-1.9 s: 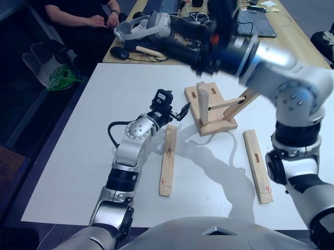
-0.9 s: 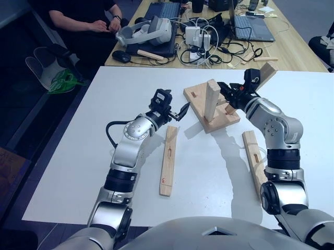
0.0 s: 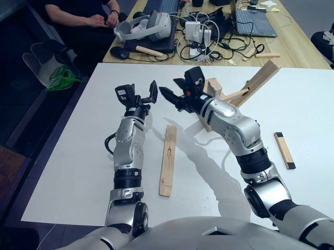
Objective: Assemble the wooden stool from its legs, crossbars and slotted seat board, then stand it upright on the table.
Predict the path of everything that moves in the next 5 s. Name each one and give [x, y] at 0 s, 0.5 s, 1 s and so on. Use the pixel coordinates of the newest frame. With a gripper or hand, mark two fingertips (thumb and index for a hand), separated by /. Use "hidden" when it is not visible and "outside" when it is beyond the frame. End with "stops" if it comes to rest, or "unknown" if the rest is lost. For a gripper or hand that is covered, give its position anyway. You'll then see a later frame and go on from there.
wooden stool seat with two legs and crossbar: [222, 98] [240, 101] [249, 108] [239, 104] stops
short wooden crossbar with black ends: [284, 151] [284, 151] [284, 151] hidden [284, 151] [282, 149] [281, 146] [284, 131] [289, 106] [295, 82] [271, 67]
left gripper: [134, 84]/[154, 80] [134, 85]/[154, 82] [134, 86]/[155, 82] [136, 83]/[157, 80] [134, 82]/[156, 79] [132, 84]/[153, 79] [130, 84]/[152, 79] [132, 80]/[153, 74] [134, 72]/[154, 63] [136, 64]/[154, 53] [148, 47]/[164, 38]
right gripper: [159, 87]/[174, 79] [240, 65]/[258, 62] [260, 58]/[277, 58] [238, 57]/[257, 54] [279, 114]/[308, 111] [288, 171]/[318, 169] [283, 164]/[306, 163] [283, 147]/[301, 146] [287, 120]/[302, 119] [291, 93]/[304, 92] [270, 80]/[282, 75]

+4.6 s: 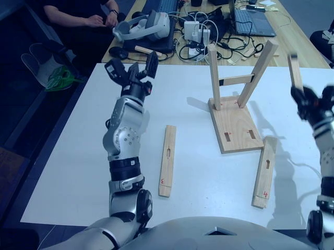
wooden leg marked 3: [168, 161] [168, 161] [168, 161] [168, 161] [168, 161] [168, 161] [167, 159] [167, 157] [168, 156] [183, 146] [199, 137]
short wooden crossbar with black ends: [296, 77] [265, 64] [234, 51] [202, 37] [173, 44] [151, 50] [153, 56] [138, 72] [123, 74] [126, 71] [128, 68]
left gripper: [137, 63]/[154, 51] [151, 43]/[167, 35] [166, 24]/[179, 18] [181, 4]/[191, 2] [152, 11]/[161, 10] [130, 18]/[138, 17] [134, 27]/[140, 25] [119, 43]/[125, 41] [100, 46]/[107, 46] [102, 43]/[109, 42] [104, 40]/[110, 39]
right gripper: [292, 87]/[304, 86] [264, 78]/[276, 72] [236, 68]/[248, 58] [208, 58]/[220, 44] [197, 109]/[202, 99] [184, 150]/[185, 144] [170, 149]/[171, 146] [172, 140]/[173, 137] [169, 143]/[170, 141] [172, 127]/[174, 125] [175, 111]/[177, 109]

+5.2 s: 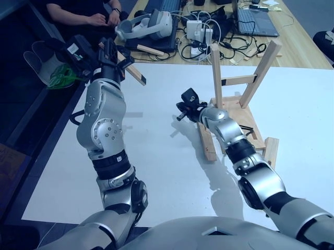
wooden leg marked 3: [205, 133] [205, 133] [200, 132] [195, 131] [195, 131] [195, 131] [194, 131] [191, 131] [189, 130] [188, 129] [192, 125]
short wooden crossbar with black ends: [129, 67] [130, 66] [142, 69] [167, 85] [187, 105] [194, 112] [193, 112] [192, 112] [190, 111] [186, 111] hidden
left gripper: [104, 39]/[111, 38] [105, 37]/[111, 36] [119, 40]/[125, 39] [153, 59]/[159, 59] [182, 83]/[187, 84] [189, 90]/[194, 91] [189, 91]/[194, 92] [189, 89]/[194, 91] [188, 89]/[193, 91] [185, 89]/[190, 90] [189, 88]/[194, 90]
right gripper: [176, 105]/[178, 103] [207, 147]/[208, 145] [205, 154]/[206, 151] [212, 140]/[213, 138] [232, 130]/[233, 128] [229, 129]/[230, 127] [228, 127]/[229, 125] [214, 128]/[215, 126] [183, 127]/[184, 125] [181, 124]/[182, 122] [181, 124]/[182, 122]

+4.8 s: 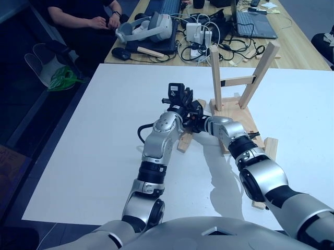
wooden stool seat with two legs and crossbar: [237, 105] [237, 105] [243, 106] [249, 108] [254, 109] stops
wooden leg marked 3: [192, 126] [194, 124] [190, 125] [186, 125] [183, 126] [184, 126] [183, 126] [184, 125] [186, 124] [186, 124] [182, 123]
short wooden crossbar with black ends: hidden hidden hidden hidden [186, 110] [186, 110] [186, 110] [190, 111] [205, 121] [205, 128] [197, 130]
left gripper: [187, 88]/[192, 90] [191, 89]/[196, 91] [189, 86]/[196, 89] [188, 83]/[196, 87] [186, 80]/[197, 84] [187, 76]/[201, 80] [178, 85]/[192, 89] [172, 102]/[184, 107] [201, 111]/[208, 118] [188, 104]/[198, 110] [184, 107]/[193, 113]
right gripper: [180, 123]/[181, 121] [182, 124]/[183, 122] [196, 119]/[197, 117] [210, 113]/[212, 111] [221, 111]/[223, 109] [220, 119]/[221, 117] [219, 122]/[220, 120] [218, 122]/[220, 120] [219, 128]/[221, 126] [217, 156]/[218, 154] [213, 153]/[214, 151]

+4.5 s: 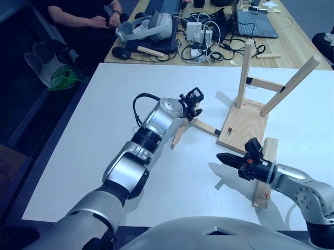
wooden stool seat with two legs and crossbar: [254, 109] [254, 109] [254, 109] [254, 109] [254, 109] [254, 109] [254, 109] [252, 106] [250, 103] stops
wooden leg marked 3: [186, 124] [182, 123] [177, 121] [172, 119] [170, 54] [176, 37] [173, 40] [178, 53] [187, 68] [200, 80] [213, 92]
short wooden crossbar with black ends: [205, 128] [197, 130] [190, 133] [185, 132] [192, 46] [201, 34] [202, 31] [207, 46] [215, 66] [225, 86] [236, 105]
left gripper: [188, 104]/[198, 110] [184, 107]/[193, 113] [179, 109]/[187, 116] [174, 107]/[182, 114] [166, 28]/[176, 28] [167, 18]/[177, 18] [158, 28]/[170, 26] [164, 41]/[176, 40] [176, 55]/[187, 55] [193, 67]/[203, 70] [210, 79]/[219, 84]
right gripper: [217, 156]/[218, 154] [213, 153]/[214, 151] [209, 150]/[211, 148] [208, 147]/[210, 145] [188, 119]/[189, 117] [177, 85]/[179, 83] [202, 105]/[204, 103] [223, 123]/[224, 121] [235, 137]/[236, 135] [231, 152]/[232, 150] [226, 167]/[227, 165]

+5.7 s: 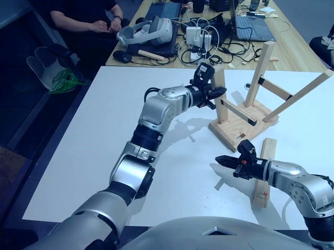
wooden stool seat with two legs and crossbar: [258, 108] [221, 101] [218, 101] [217, 101] [216, 100] [214, 99] stops
wooden leg marked 3: [220, 94] [183, 89] [179, 89] [179, 90] [180, 92] [181, 94] stops
wooden leg marked 4: [265, 172] [265, 172] [265, 172] [265, 172] [265, 172] [265, 172] [265, 172] [264, 173] [266, 152] [271, 99] [275, 45]
short wooden crossbar with black ends: [239, 111] [201, 106] [198, 105] [201, 105] [203, 105] [206, 106] stops
left gripper: [220, 83]/[227, 90] [182, 79]/[189, 86] [182, 52]/[193, 58] [185, 12]/[204, 17] [179, 11]/[199, 13] [173, 11]/[194, 9] [169, 11]/[190, 7] [166, 11]/[187, 6] [173, 10]/[193, 7] [192, 7]/[213, 10] [211, 4]/[233, 14]
right gripper: [215, 159]/[216, 157] [214, 158]/[215, 156] [213, 157]/[214, 155] [222, 156]/[225, 154] [243, 154]/[251, 154] [264, 152]/[277, 153] [269, 155]/[285, 157] [261, 162]/[281, 163] [260, 142]/[281, 143] [267, 83]/[285, 84] [275, 24]/[289, 24]
human hand on the right: [111, 27]/[113, 32] [107, 26]/[109, 32] [109, 24]/[111, 31] [108, 23]/[111, 30] stops

